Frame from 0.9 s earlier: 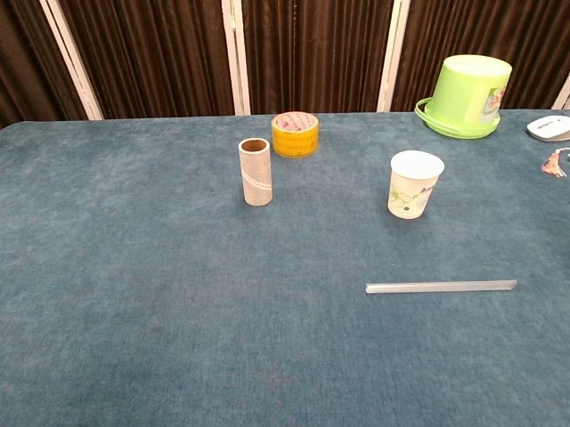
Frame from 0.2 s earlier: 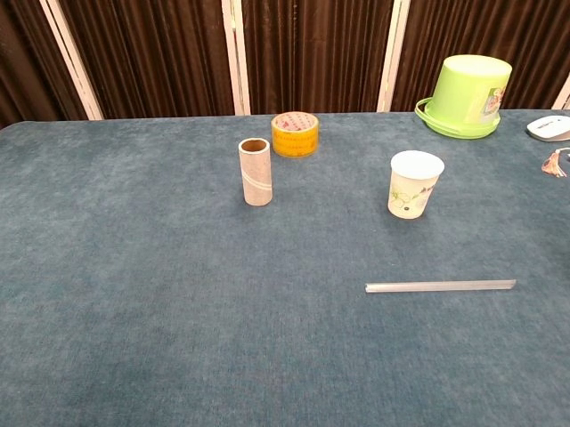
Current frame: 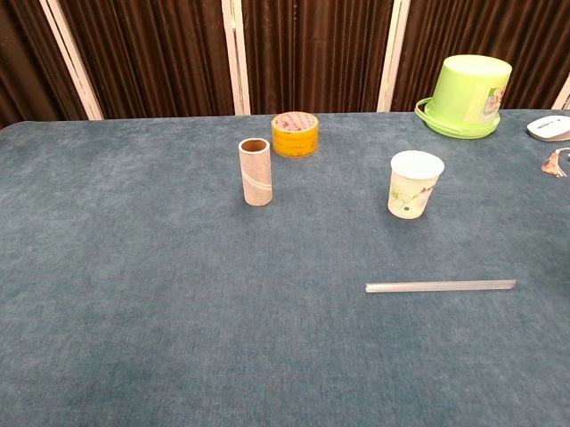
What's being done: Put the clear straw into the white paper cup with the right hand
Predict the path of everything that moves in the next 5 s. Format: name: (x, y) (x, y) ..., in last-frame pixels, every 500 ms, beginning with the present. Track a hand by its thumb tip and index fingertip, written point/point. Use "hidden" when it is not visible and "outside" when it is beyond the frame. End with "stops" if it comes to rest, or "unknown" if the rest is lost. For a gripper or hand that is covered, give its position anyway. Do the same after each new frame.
clear plastic straw: (441, 286) (441, 286) (441, 286) (441, 286) (440, 285) (436, 283) (432, 249) (439, 134) (430, 87) (417, 92) (418, 107)
right robot hand: outside (539, 261)/(519, 206) (465, 304)/(455, 266) (435, 294)/(430, 269) (421, 292)/(419, 275) (417, 292)/(415, 278) (416, 252)/(415, 239) (428, 125)/(429, 117) (427, 68)/(429, 65) (415, 71)/(418, 69) (417, 87)/(420, 86)

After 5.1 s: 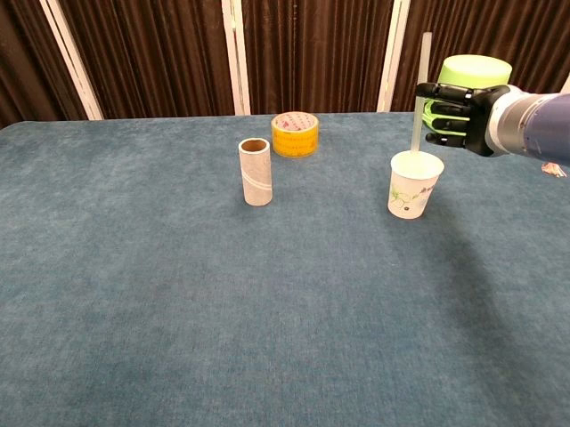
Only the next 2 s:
clear plastic straw: (419, 110) (404, 149) stops
right robot hand: (418, 90)/(421, 89) (421, 89)/(425, 89) (435, 73)/(440, 73) (532, 78)/(539, 76) outside

